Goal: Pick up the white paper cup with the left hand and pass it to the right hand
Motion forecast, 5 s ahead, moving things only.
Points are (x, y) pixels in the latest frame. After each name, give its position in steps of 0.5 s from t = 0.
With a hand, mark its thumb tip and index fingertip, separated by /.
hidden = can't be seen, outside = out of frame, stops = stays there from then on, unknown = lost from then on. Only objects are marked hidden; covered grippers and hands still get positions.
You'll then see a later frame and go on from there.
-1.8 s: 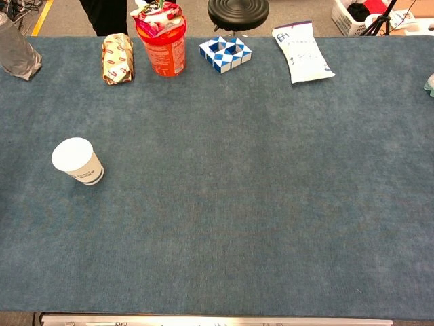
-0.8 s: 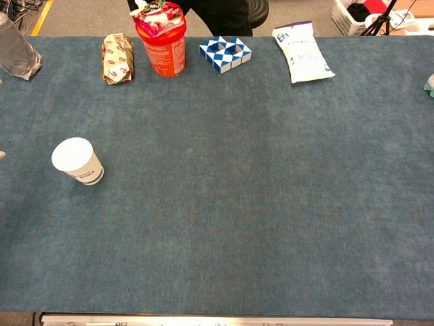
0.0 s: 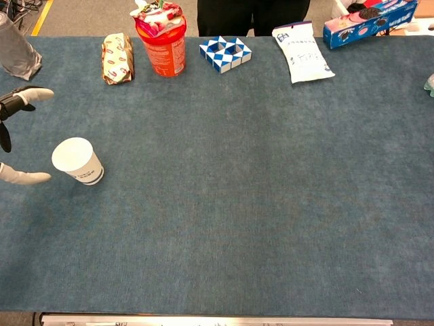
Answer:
white paper cup: (79, 161) (79, 161) (79, 161) (79, 161) (79, 161) (79, 161) (81, 162) (78, 164) (82, 155) (97, 142) (122, 125)
blue and pink cookie box: (370, 22) hidden hidden (308, 1) stops
left robot hand: (50, 177)/(53, 94) (77, 181)/(85, 104) (80, 182)/(90, 109) (78, 183)/(89, 114) (83, 186)/(95, 122) (83, 185)/(100, 131) (88, 178)/(104, 132) (92, 175)/(100, 137) (98, 163)/(104, 124) (112, 148)/(116, 107) (136, 129)/(139, 85)
right robot hand: outside outside outside outside outside outside outside outside outside (401, 146)/(411, 63) (387, 144)/(395, 62)

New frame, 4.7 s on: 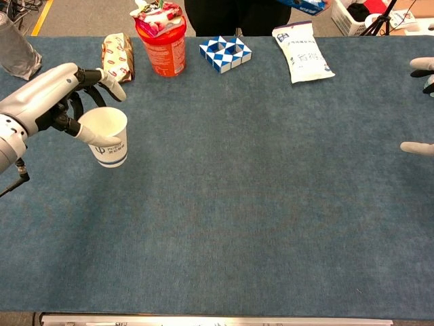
white paper cup: (106, 136) (132, 118) (172, 99) (200, 92) (217, 92) (229, 94) (241, 98) (248, 105) (252, 110) (256, 113) (258, 116)
blue and pink cookie box: (300, 1) (309, 3) (332, 7) (328, 7) (304, 2) (296, 5) (283, 2) (285, 4) stops
left robot hand: (120, 141)/(123, 99) (146, 121)/(149, 76) (188, 101)/(191, 51) (217, 93)/(219, 41) (235, 93)/(238, 39) (247, 96)/(251, 41) (261, 101)/(265, 45) (268, 111)/(274, 54) (272, 118)/(279, 62) (275, 123)/(283, 67) (278, 127)/(288, 69)
right robot hand: (401, 146)/(411, 63) (377, 143)/(384, 60) (361, 143)/(368, 59) (328, 141)/(338, 57) (288, 143)/(299, 59) (256, 145)/(269, 61) (237, 149)/(252, 63) (226, 151)/(244, 66) (224, 147)/(245, 79) (224, 147)/(246, 87) (225, 148)/(247, 91)

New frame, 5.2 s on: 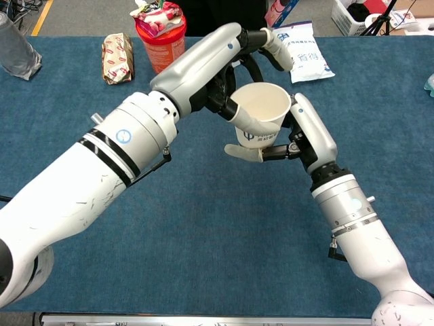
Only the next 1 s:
left robot hand: (279, 128)/(290, 69) (283, 131)/(295, 45) (285, 116)/(289, 24)

